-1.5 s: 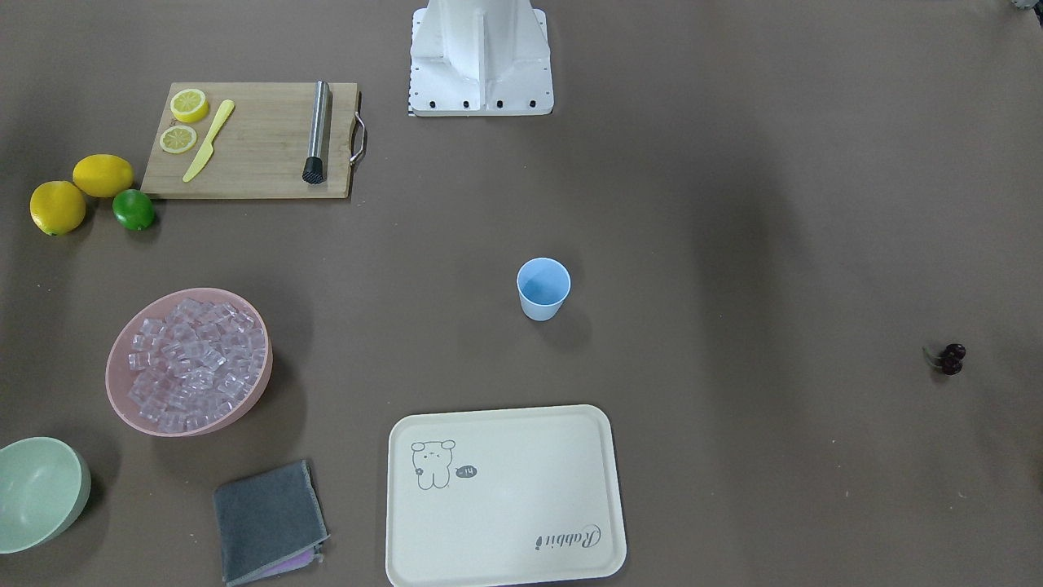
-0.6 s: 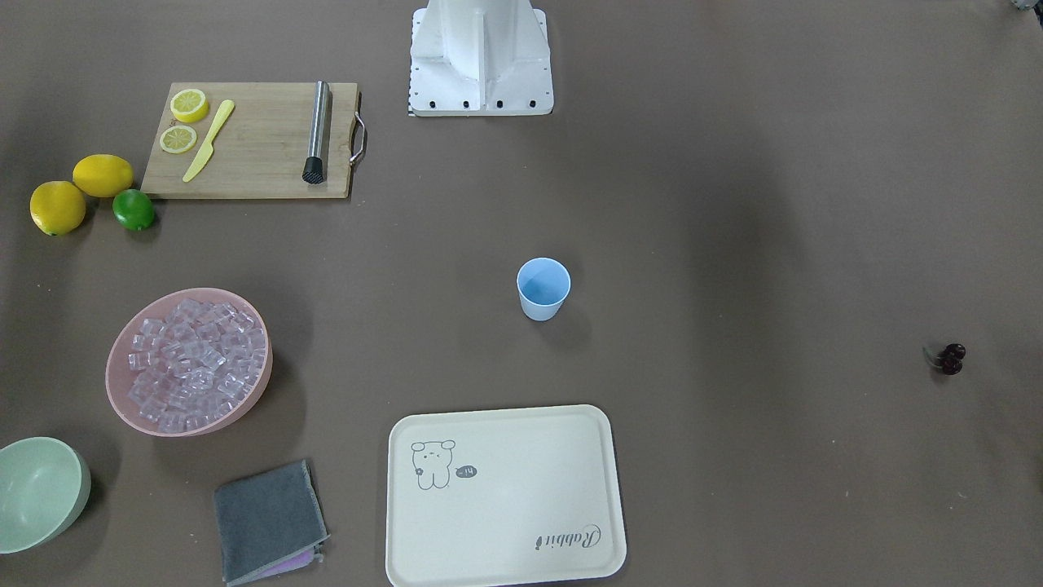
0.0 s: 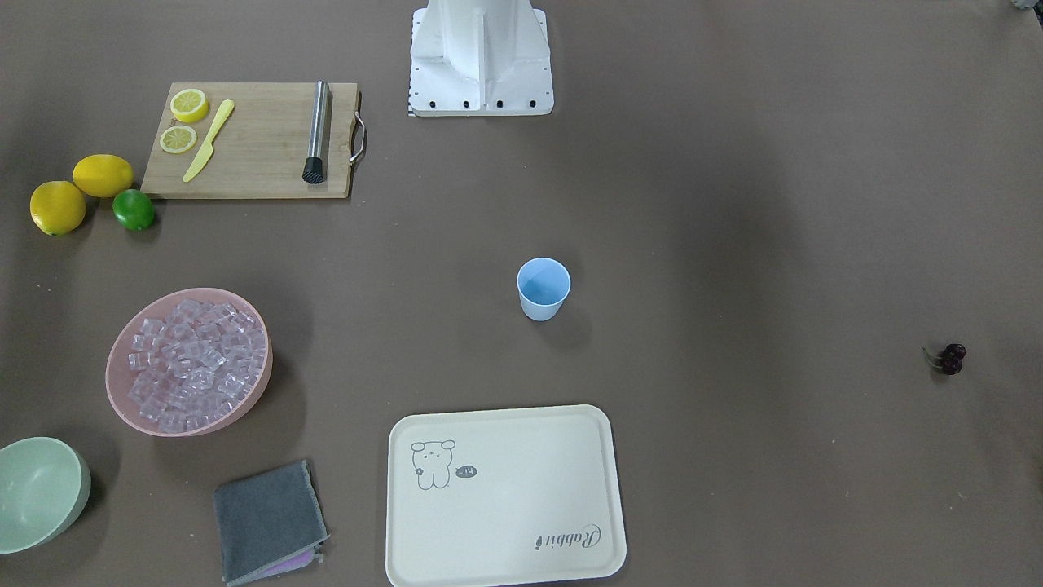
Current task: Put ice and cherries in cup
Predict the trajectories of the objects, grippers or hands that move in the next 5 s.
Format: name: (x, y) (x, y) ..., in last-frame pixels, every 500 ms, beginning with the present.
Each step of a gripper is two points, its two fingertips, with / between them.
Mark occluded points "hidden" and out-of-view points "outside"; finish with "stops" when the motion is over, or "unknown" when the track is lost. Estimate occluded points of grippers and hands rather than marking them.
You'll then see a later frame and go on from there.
robot's right gripper: outside outside (91, 306)/(5, 336) (180, 345)/(107, 374) (231, 352)/(166, 375) (236, 343)/(173, 364) (236, 344)/(179, 363) (227, 351)/(191, 363) (220, 354)/(199, 361) (214, 354)/(197, 360) (232, 339)/(214, 345)

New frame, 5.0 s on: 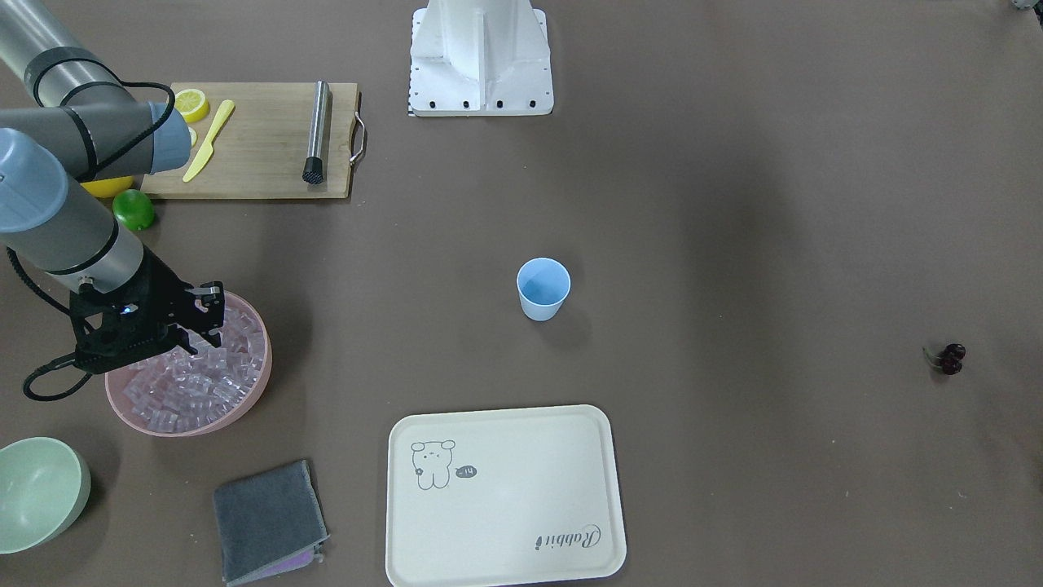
clear ice cube: (202, 344) (316, 325) (431, 306) (545, 288) (546, 291) stops
robot's right gripper: (228, 340)/(209, 346) (356, 314)/(337, 320) (503, 292)/(485, 296) (556, 287)/(539, 291) (559, 281)/(544, 285) (560, 282)/(539, 287) (573, 280)/(509, 296) (424, 339)/(347, 359) (232, 375)/(149, 400) (231, 359)/(158, 382) (219, 353)/(157, 376)

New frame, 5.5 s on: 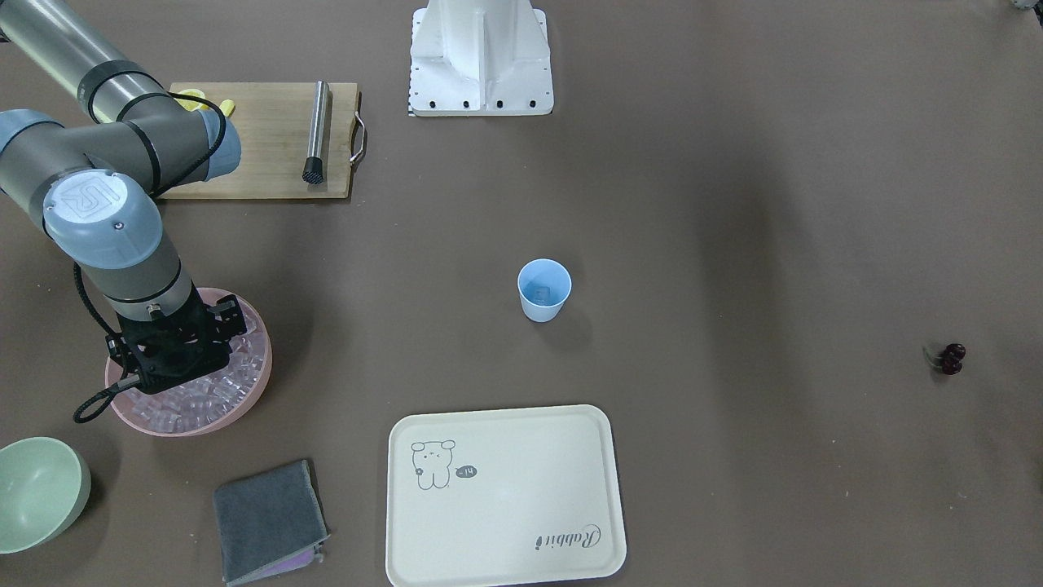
clear ice cube: hidden hidden hidden hidden hidden (381, 310) (436, 303) (490, 297) (544, 290) stops
robot's right gripper: (229, 349)/(173, 370) (234, 347)/(180, 368) (227, 350)/(189, 365) (221, 354)/(203, 361) (236, 344)/(217, 352) (387, 300)/(368, 305) (528, 267)/(511, 271) (548, 278)/(533, 281) (552, 271)/(535, 275) (567, 271)/(514, 284) (426, 314)/(350, 338)

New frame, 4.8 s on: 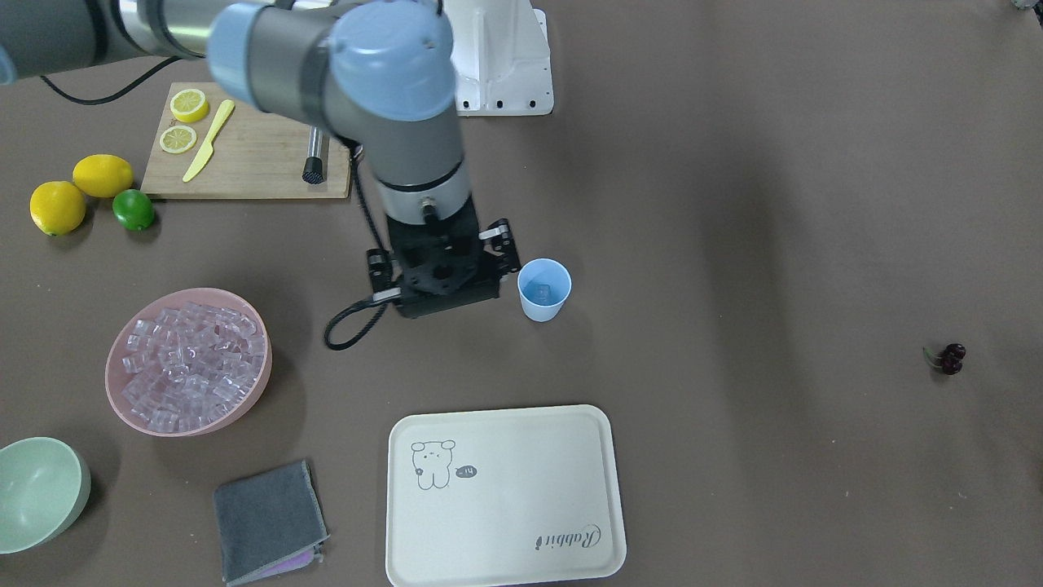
clear ice cube: (214, 383) (214, 383) (214, 383) (214, 383) (214, 383) (214, 383) (214, 383) (214, 384) (214, 385) (229, 375) (314, 346)
robot's right gripper: (495, 293)/(422, 312) (301, 348)/(227, 380) (266, 352)/(197, 385) (248, 356)/(181, 390) (241, 366)/(176, 400) (235, 369)/(170, 402) (234, 366)/(175, 396) (226, 373)/(190, 392) (226, 377)/(200, 390) (233, 370)/(211, 382) (304, 345)/(281, 356)

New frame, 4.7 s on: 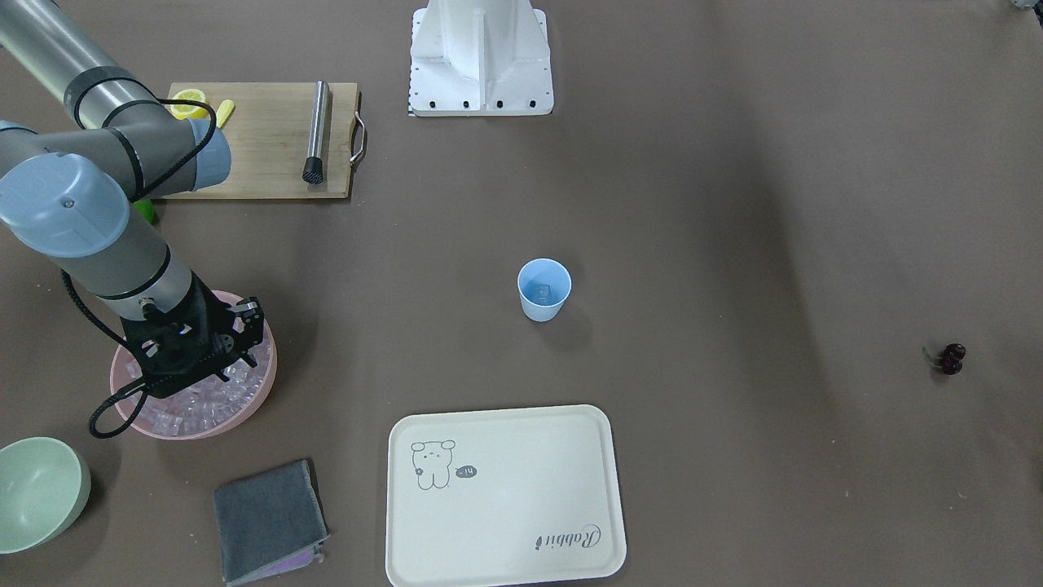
clear ice cube: (238, 370) (362, 331) (486, 292) (524, 288) (539, 294) stops
robot's left gripper: outside outside outside/(1036, 283) outside/(1026, 291) outside/(1026, 292) outside/(1010, 296) (1016, 345)/(953, 323) (1003, 364)/(939, 345) (999, 363)/(936, 346) (984, 362)/(928, 347) (961, 360)/(942, 355)
robot's right gripper: (250, 365)/(228, 376) (362, 327)/(339, 337) (504, 284)/(483, 291) (557, 276)/(537, 283) (555, 277)/(532, 284) (573, 263)/(517, 281) (491, 260)/(424, 285) (248, 257)/(174, 292) (69, 236)/outside (3, 226)/outside outside

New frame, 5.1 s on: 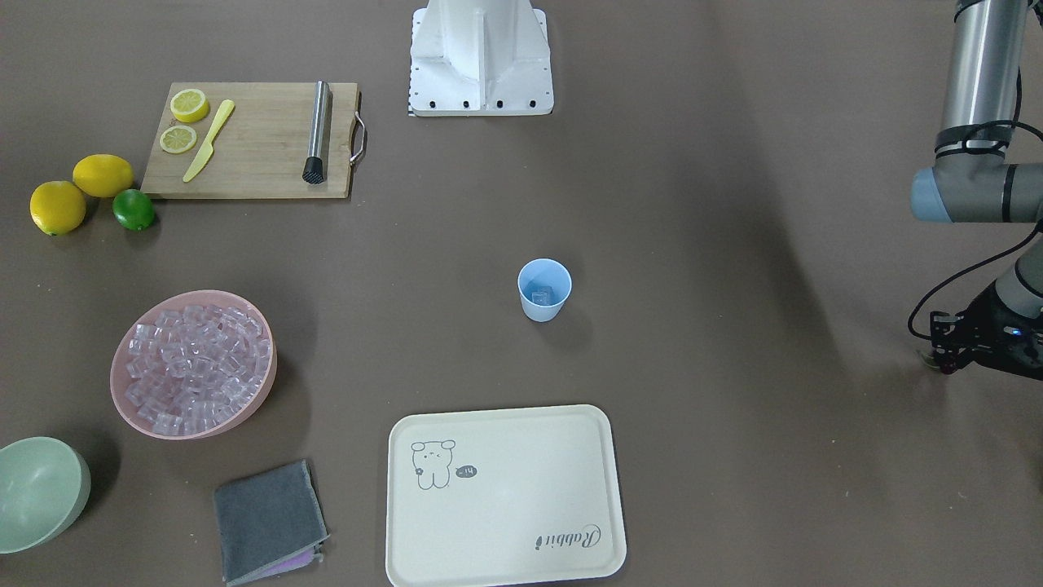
pair of dark cherries: (945, 360) (902, 356) (814, 339) (641, 297) (494, 262) (519, 272) (545, 282) (558, 289) (553, 291) stops
robot's left gripper: (960, 360)/(943, 356) (944, 362)/(929, 360) (839, 339)/(825, 337) (590, 291)/(577, 288) (512, 254)/(500, 251) (563, 275)/(551, 273) (579, 279)/(567, 277) (577, 277)/(562, 274) (600, 274)/(544, 264) (744, 310)/(685, 300) (966, 317)/(897, 302)

